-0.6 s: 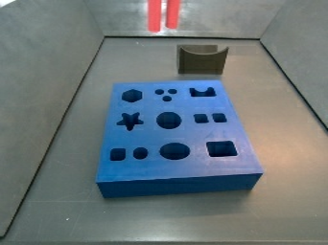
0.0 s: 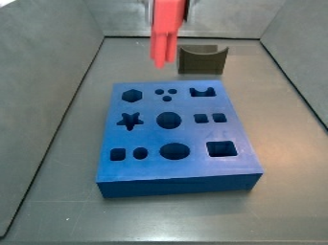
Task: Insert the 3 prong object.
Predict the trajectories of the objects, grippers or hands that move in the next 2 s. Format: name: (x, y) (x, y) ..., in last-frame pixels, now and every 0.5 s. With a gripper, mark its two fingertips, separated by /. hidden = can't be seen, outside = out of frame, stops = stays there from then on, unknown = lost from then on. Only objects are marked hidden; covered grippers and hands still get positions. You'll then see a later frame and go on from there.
red three-prong peg: (166, 28) (161, 61) (165, 68) (168, 77) (170, 84)
robot gripper: (151, 24)/(186, 19) (150, 61)/(179, 53) (155, 69)/(183, 61) (157, 79)/(185, 71) (159, 87)/(186, 79)

